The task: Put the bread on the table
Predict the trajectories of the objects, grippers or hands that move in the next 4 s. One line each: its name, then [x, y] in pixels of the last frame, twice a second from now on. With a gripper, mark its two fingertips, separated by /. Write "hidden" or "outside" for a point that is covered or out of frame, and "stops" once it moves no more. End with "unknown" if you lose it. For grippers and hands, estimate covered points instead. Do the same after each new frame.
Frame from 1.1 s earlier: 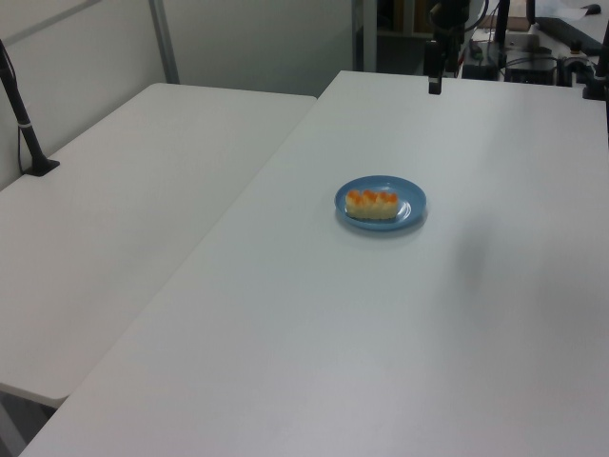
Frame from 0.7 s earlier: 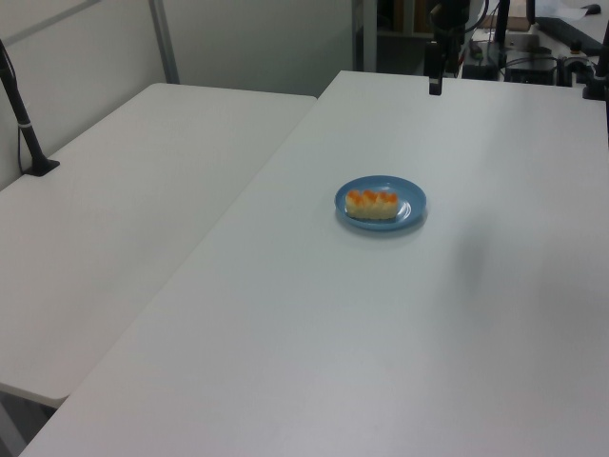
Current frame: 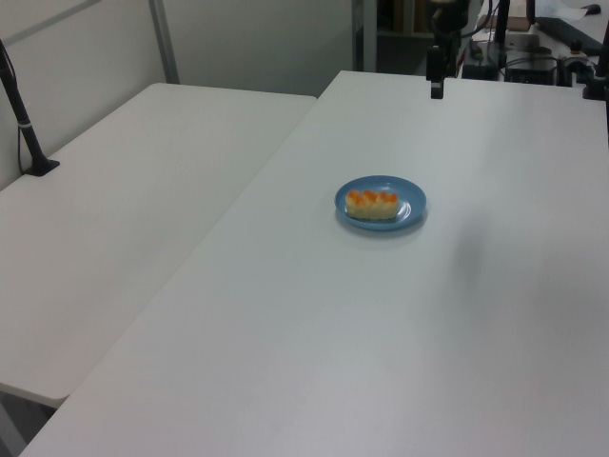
bread loaf: [371, 205] [371, 205] [371, 205] [371, 204] [371, 203] [368, 202] [360, 240] [357, 274] [359, 275]
gripper: [449, 77]/[437, 98] [423, 115]/[415, 138] [394, 165]/[386, 188] [385, 189]/[376, 213] [381, 202]/[378, 209] [378, 201]/[376, 208] [372, 237]/[366, 246] [371, 256]/[357, 276] [376, 188]/[359, 214]

